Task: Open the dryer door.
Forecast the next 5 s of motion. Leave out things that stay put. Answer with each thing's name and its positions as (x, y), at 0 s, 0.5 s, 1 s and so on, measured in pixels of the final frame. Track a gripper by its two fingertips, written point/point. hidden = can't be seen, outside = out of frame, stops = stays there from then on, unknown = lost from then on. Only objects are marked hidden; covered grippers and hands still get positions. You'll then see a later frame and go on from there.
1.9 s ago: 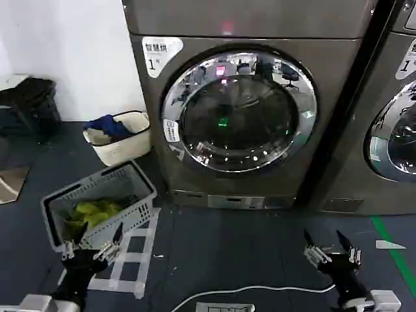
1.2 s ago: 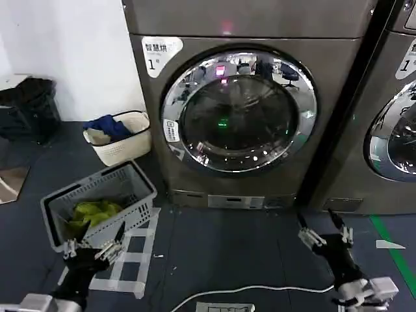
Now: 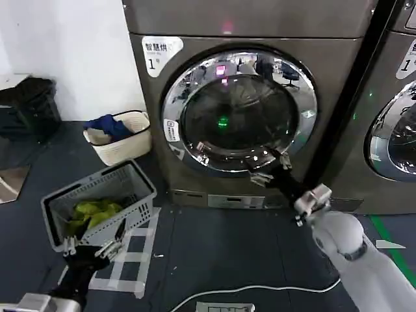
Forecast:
round chrome and glass dryer door: (239, 111) (239, 111) (239, 111) (239, 111) (240, 111) (240, 112) (239, 117) (238, 123) (240, 130) (246, 139) (255, 148)
left gripper: (90, 218)/(125, 218) (89, 216)/(123, 217) (87, 214)/(122, 216) (85, 213)/(120, 214) (85, 212)/(120, 214) (84, 211)/(120, 213) (88, 197)/(121, 201) (92, 179)/(123, 186) (108, 166)/(135, 177) (140, 160)/(162, 178) (173, 156)/(191, 178)
right gripper: (244, 161)/(265, 146) (225, 155)/(246, 140) (207, 149)/(228, 133) (188, 144)/(209, 126) (179, 142)/(198, 124) (170, 140)/(187, 121) (169, 154)/(183, 131) (169, 172)/(181, 144) (182, 186)/(192, 155) (213, 194)/(221, 162) (238, 201)/(244, 167)

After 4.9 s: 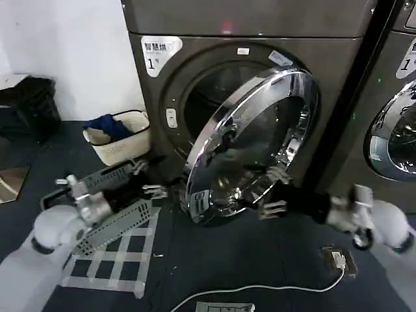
round chrome and glass dryer door: (250, 146) (275, 157) (299, 168) (324, 179) (363, 175) (378, 173) (387, 172) stops
left gripper: (166, 156)/(183, 178) (204, 158)/(221, 180) (242, 160)/(259, 182) (280, 162)/(297, 184) (313, 165)/(334, 190) (316, 173)/(339, 199) (320, 181)/(345, 209) (273, 189)/(296, 212) (187, 189)/(211, 204) (126, 186)/(154, 194) (97, 179)/(126, 180)

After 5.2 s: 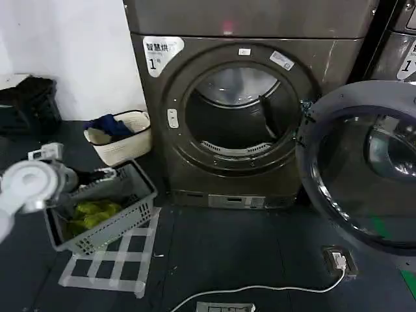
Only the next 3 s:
left gripper: (88, 175)/(117, 174) (80, 179)/(105, 176) (71, 182)/(94, 177) (66, 184)/(85, 178) (68, 187)/(86, 180) (72, 188)/(87, 182) (74, 187)/(86, 183)

